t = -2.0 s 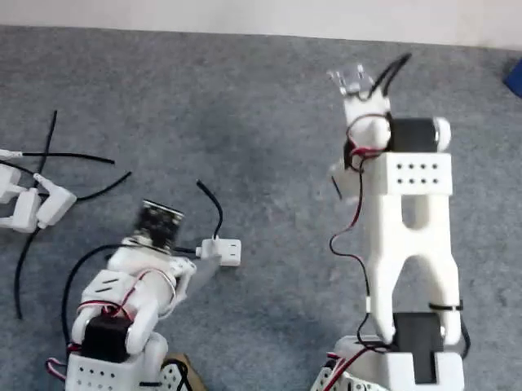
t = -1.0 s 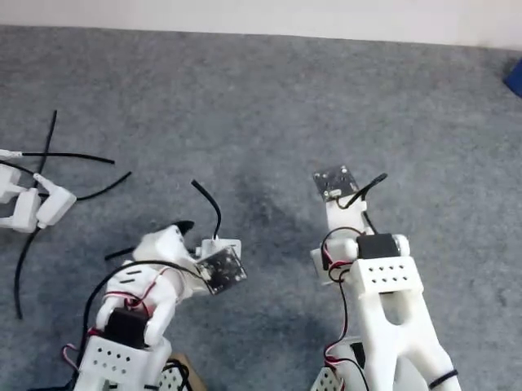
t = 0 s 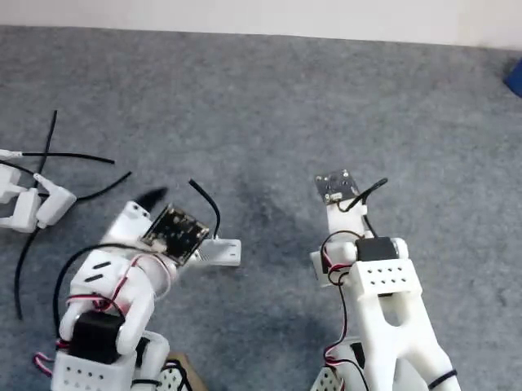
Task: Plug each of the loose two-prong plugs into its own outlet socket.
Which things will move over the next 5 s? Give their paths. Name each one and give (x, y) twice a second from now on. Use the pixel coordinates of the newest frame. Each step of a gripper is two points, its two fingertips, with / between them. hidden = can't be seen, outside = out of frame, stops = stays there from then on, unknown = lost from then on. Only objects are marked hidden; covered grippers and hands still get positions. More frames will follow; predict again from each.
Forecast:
white socket with plug and black cords: (219, 251) (219, 251) (220, 232) (220, 233) hidden hidden hidden (209, 191) (209, 191) (206, 192) (201, 194)
left gripper: (167, 189)/(228, 251) (174, 222)/(240, 271) (193, 228)/(223, 300) (201, 226)/(219, 266) (211, 225)/(237, 268) (211, 223)/(227, 251) (203, 207)/(213, 226) (125, 162)/(138, 176) (162, 171)/(181, 199) (186, 178)/(204, 206) (199, 182)/(213, 205)

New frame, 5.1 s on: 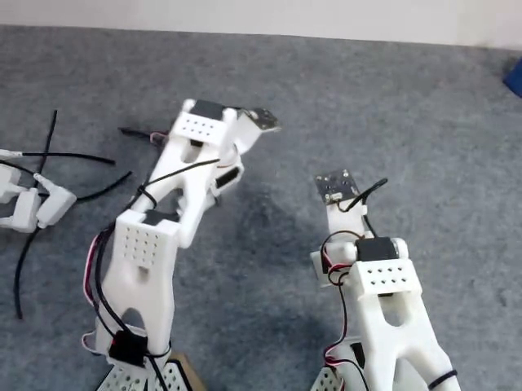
white socket with plug and black cords: (201, 194) (155, 183) (108, 172) (108, 169) hidden hidden (108, 169) stops
left gripper: (201, 182)/(215, 204) (152, 171)/(167, 192) (102, 160)/(119, 179) (88, 129)/(106, 135) (104, 167)/(128, 173) (129, 209)/(146, 214) (149, 243)/(161, 247) stops
right gripper: (334, 277)/(346, 274) (334, 277)/(346, 274) (334, 277)/(346, 274) (356, 254)/(369, 252) (359, 252)/(372, 250) (362, 255)/(375, 254) (366, 259)/(378, 258) (373, 260)/(385, 261) (381, 262)/(392, 263) (385, 263)/(396, 265) (385, 263)/(396, 265)

